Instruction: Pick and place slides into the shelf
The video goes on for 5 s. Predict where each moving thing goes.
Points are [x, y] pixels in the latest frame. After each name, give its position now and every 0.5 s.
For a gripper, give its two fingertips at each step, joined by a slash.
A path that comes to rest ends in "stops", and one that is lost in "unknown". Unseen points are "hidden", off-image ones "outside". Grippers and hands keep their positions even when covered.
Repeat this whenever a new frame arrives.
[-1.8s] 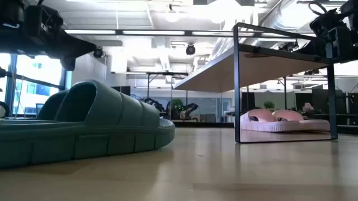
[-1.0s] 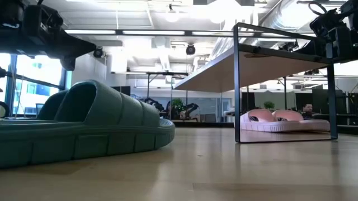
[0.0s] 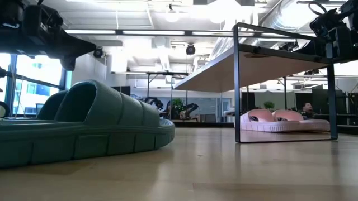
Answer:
robot's left gripper: [97, 48]/[97, 48] [97, 47]/[97, 47] [97, 46]/[97, 46] outside outside outside [117, 11]/[117, 11] [124, 35]/[124, 35] [126, 45]/[126, 45] stops
robot's right gripper: [277, 62]/[277, 62] [277, 62]/[277, 62] [276, 62]/[276, 62] outside outside outside [289, 20]/[289, 20] [279, 66]/[279, 65] [285, 100]/[286, 98] [286, 107]/[287, 104] [290, 113]/[291, 107]

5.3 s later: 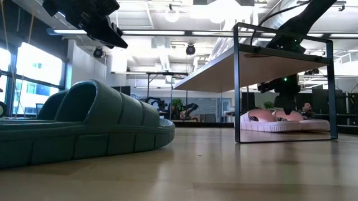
pink slide sandal: [298, 122] [298, 122] [298, 122] [296, 121] [296, 97] [277, 60] [257, 23] [252, 23] [238, 26] [224, 29] [221, 42]
robot's left gripper: [127, 47]/[127, 47] [127, 47]/[127, 47] [127, 47]/[127, 47] [127, 47]/[127, 47] [130, 43]/[130, 43] [146, 14]/[146, 14] [149, 0]/[149, 0] [149, 1]/[149, 1] [148, 7]/[148, 7] [148, 10]/[148, 10] [147, 14]/[147, 14]
robot's right gripper: [287, 113]/[288, 108] [285, 114]/[286, 108] [289, 118]/[291, 112] [291, 115]/[291, 114] [297, 91]/[297, 91] [285, 38]/[285, 38] [263, 32]/[263, 32] [259, 30]/[259, 30] [235, 40]/[235, 40] [232, 39]/[232, 39] [228, 51]/[228, 51]

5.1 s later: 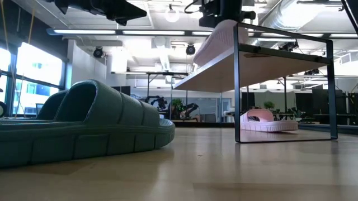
pink slide sandal: [220, 45] [225, 47] [225, 59] [225, 59] [225, 59] [225, 59] [225, 59] [225, 59] [225, 59] [226, 58] [225, 46]
robot's left gripper: [147, 14]/[147, 14] [147, 19]/[147, 19] [162, 18]/[162, 18] [177, 16]/[172, 15] [204, 8]/[201, 17] [215, 20]/[210, 29] [223, 36]/[217, 49] [227, 39]/[221, 53] [232, 49]/[226, 63] [231, 47]/[227, 58] [227, 39]/[226, 41]
robot's right gripper: [227, 52]/[227, 52] [227, 54]/[228, 54] [226, 56]/[229, 54] [230, 30]/[229, 29] [244, 20]/[241, 21] [244, 14]/[243, 17] [244, 11]/[243, 14] [265, 24]/[265, 28] [258, 35]/[259, 38] stops

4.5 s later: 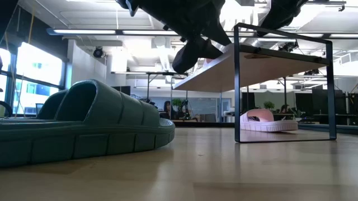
pink slide sandal: [226, 58] [225, 46] [224, 35] [223, 23] [234, 25] [241, 30] [239, 36] [235, 41] [234, 43] [232, 44] [229, 48]
robot's left gripper: [231, 47]/[227, 58] [227, 39]/[226, 41] outside outside outside [210, 15]/[210, 16] [209, 27]/[209, 28] [209, 34]/[206, 39] [211, 33]/[205, 44] [214, 31]/[203, 49] [214, 37]/[199, 57]
robot's right gripper: [258, 35]/[258, 37] [258, 36]/[258, 37] [262, 13]/[263, 17] [276, 8]/[276, 14] [267, 17]/[267, 23] [268, 21]/[270, 27] [265, 26]/[267, 31] [262, 30]/[265, 35] stops

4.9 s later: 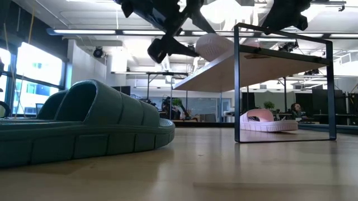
pink slide sandal: [229, 47] [227, 52] [226, 55] [226, 55] [226, 55] [226, 55] [224, 54] stops
robot's left gripper: [214, 36]/[200, 56] [209, 47]/[192, 67] [195, 51]/[181, 64] [189, 30]/[185, 33] [189, 31]/[183, 33] [188, 34]/[179, 37] [189, 32]/[181, 36] stops
robot's right gripper: [262, 30]/[265, 35] [263, 31]/[265, 35] [295, 43]/[299, 44] [289, 74]/[292, 76] [278, 82]/[282, 85] [277, 92]/[282, 93] [275, 105]/[281, 107] [276, 104]/[282, 107] [270, 113]/[276, 115] [265, 115]/[271, 117] [268, 117]/[268, 117]

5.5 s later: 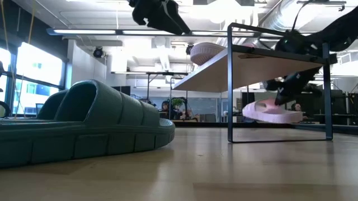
pink slide sandal: [272, 112] [281, 83] [266, 44] [250, 4] [235, 3] [225, 2] [225, 2] [225, 2] [228, 2] [230, 1] [236, 1]
robot's left gripper: [189, 31]/[183, 34] [194, 24]/[190, 26] [201, 9]/[205, 9] [210, 2]/outside [211, 9]/[226, 1] [208, 7]/outside [214, 5]/outside [221, 0]/outside outside [222, 2]/outside [225, 3]/outside
robot's right gripper: [276, 104]/[276, 104] [286, 72]/[286, 72] [276, 17]/[276, 17] outside outside outside outside outside outside outside outside

